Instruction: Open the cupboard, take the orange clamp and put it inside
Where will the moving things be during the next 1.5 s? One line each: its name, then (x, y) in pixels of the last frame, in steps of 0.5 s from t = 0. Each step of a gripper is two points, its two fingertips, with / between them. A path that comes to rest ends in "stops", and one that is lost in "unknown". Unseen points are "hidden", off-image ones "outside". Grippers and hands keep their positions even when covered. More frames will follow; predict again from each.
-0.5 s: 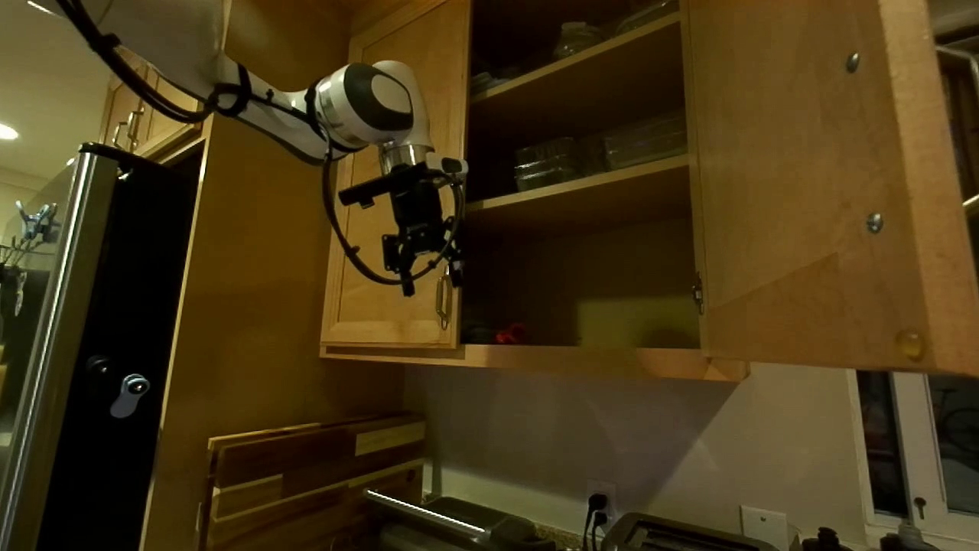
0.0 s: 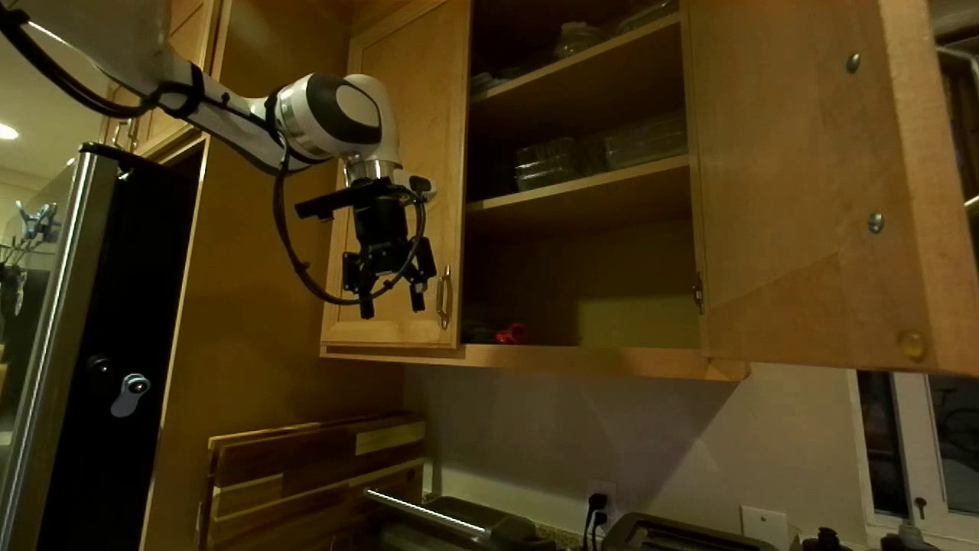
gripper: (419, 311)/(372, 318) (409, 313)/(361, 320) (408, 315)/(360, 321) (362, 320)/(310, 328)

